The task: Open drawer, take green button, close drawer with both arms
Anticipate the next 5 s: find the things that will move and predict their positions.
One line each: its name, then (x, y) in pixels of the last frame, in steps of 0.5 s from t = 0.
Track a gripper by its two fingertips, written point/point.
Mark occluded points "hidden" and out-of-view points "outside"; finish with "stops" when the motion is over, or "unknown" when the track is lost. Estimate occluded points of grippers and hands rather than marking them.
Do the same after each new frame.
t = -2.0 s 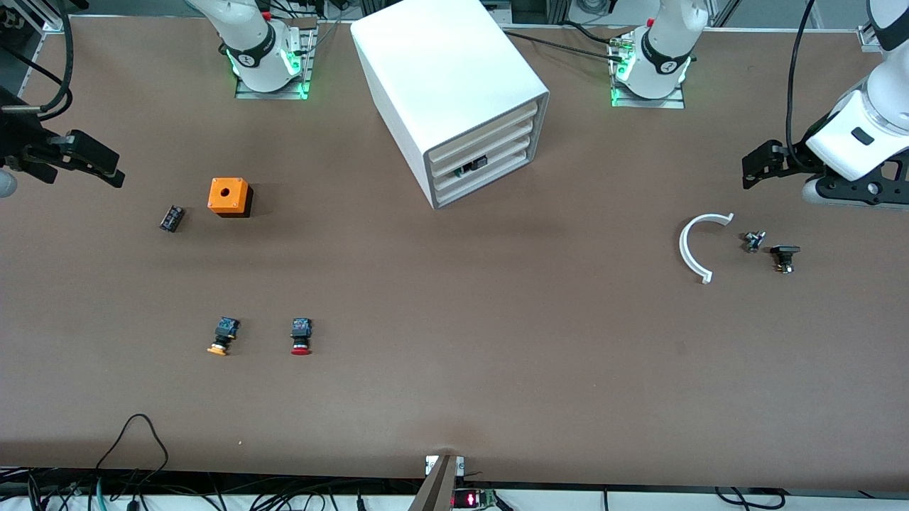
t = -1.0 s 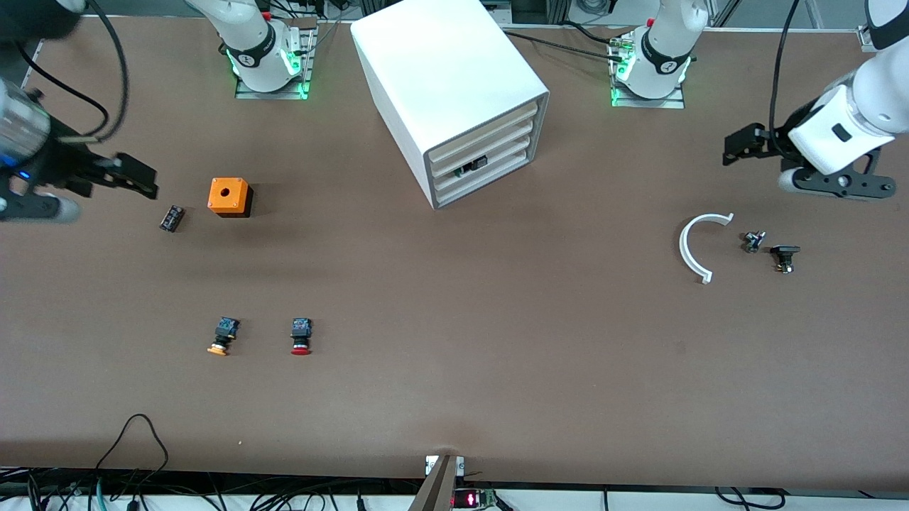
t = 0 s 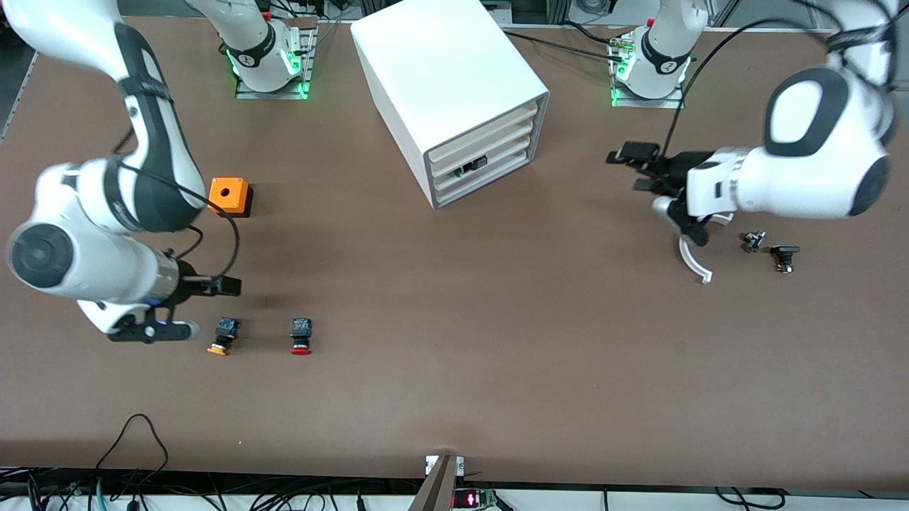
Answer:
green push button: (470, 166) (470, 166) (470, 166) (470, 166) (470, 166) (470, 167) (484, 191) (502, 220) stops
white drawer: (460, 139) (460, 139) (460, 139) (460, 139) (460, 139) (460, 140) (475, 159) (493, 186) stops
robot's left gripper: (608, 158)/(632, 183) (549, 174)/(563, 199) (519, 171)/(524, 191) (502, 160)/(506, 175) (496, 154)/(500, 167) (495, 156)/(496, 160) (510, 184)/(511, 188) (530, 215)/(532, 218) (532, 218)/(533, 222) (548, 222)/(557, 237) (592, 217)/(613, 235)
robot's right gripper: (188, 289)/(234, 289) (236, 303)/(278, 304) (278, 295)/(319, 299) (302, 288)/(341, 293) (333, 287)/(372, 292) (363, 281)/(401, 290) (380, 286)/(415, 305) (400, 284)/(429, 310) (457, 250)/(485, 279) (489, 220)/(514, 250) (495, 208)/(519, 237)

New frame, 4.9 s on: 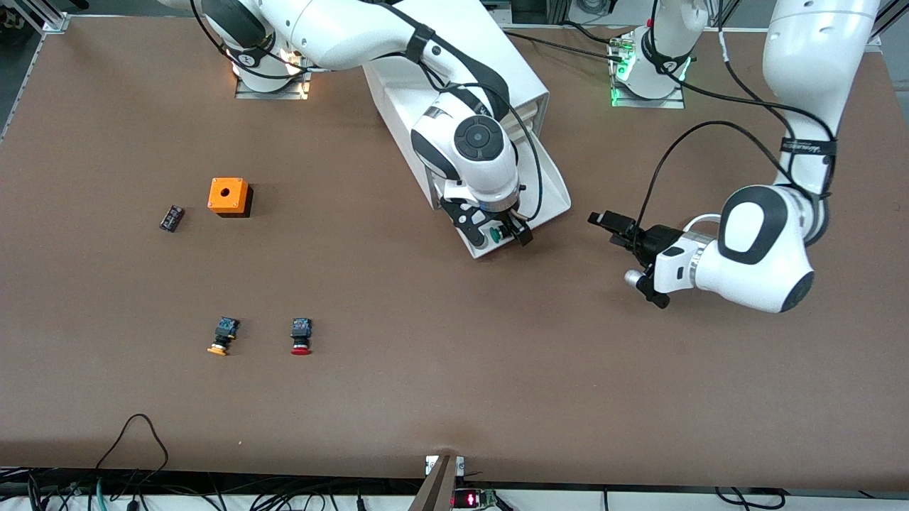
green push button: (504, 224) (504, 224) (504, 224) (505, 225) (503, 230) (455, 272) (384, 312) (348, 332) stops
white drawer: (496, 190) (496, 190) (496, 190) (496, 190) (496, 190) (496, 190) (496, 190) (496, 190) (490, 181) (479, 166) (473, 157)
robot's left gripper: (588, 218)/(607, 236) (631, 214)/(662, 232) (693, 224)/(739, 241) (714, 230)/(767, 245) (688, 240)/(740, 239) (631, 266)/(675, 257) (564, 264)/(599, 250) (527, 249)/(559, 235) (517, 240)/(549, 227) (501, 218)/(534, 206) (488, 198)/(522, 188)
robot's right gripper: (495, 209)/(519, 238) (497, 206)/(519, 233) (506, 213)/(514, 223) (509, 213)/(518, 223) (499, 226)/(511, 233) (440, 275)/(453, 280) (370, 313)/(384, 315) (333, 321)/(347, 321) (336, 324)/(350, 324) (305, 335)/(341, 333) (257, 346)/(298, 345)

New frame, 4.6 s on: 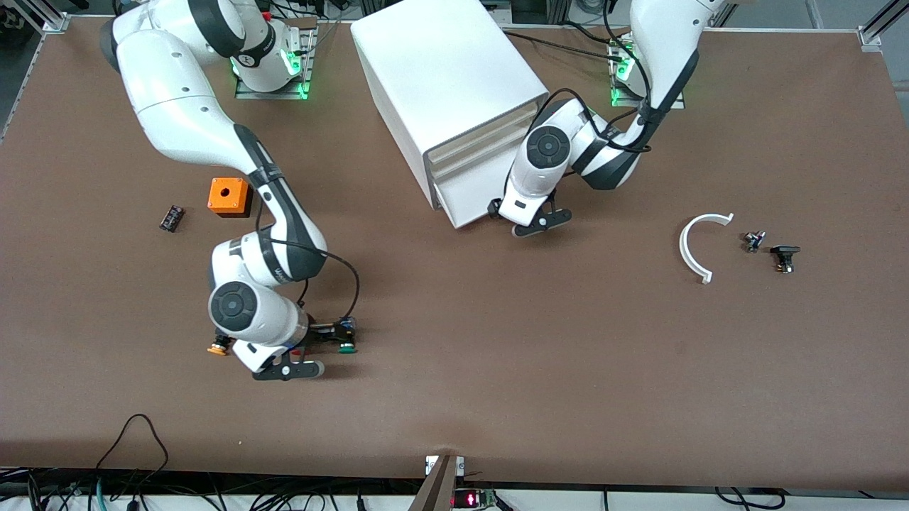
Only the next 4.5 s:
white drawer: (477, 163) (471, 155) (466, 147) (460, 139) stops
robot's left gripper: (498, 214)/(532, 202) (486, 195)/(519, 185) (478, 184)/(511, 174) (474, 180)/(507, 169) (474, 178)/(507, 168) (477, 185)/(513, 175) (552, 212)/(598, 211) (690, 212)/(746, 223) (760, 166)/(821, 176) (751, 170)/(809, 178)
robot's right gripper: (296, 338)/(335, 336) (244, 348)/(286, 347) (176, 334)/(219, 335) (146, 300)/(194, 301) (122, 255)/(175, 256) (91, 210)/(148, 214) (86, 185)/(143, 189) (78, 183)/(137, 186) stops

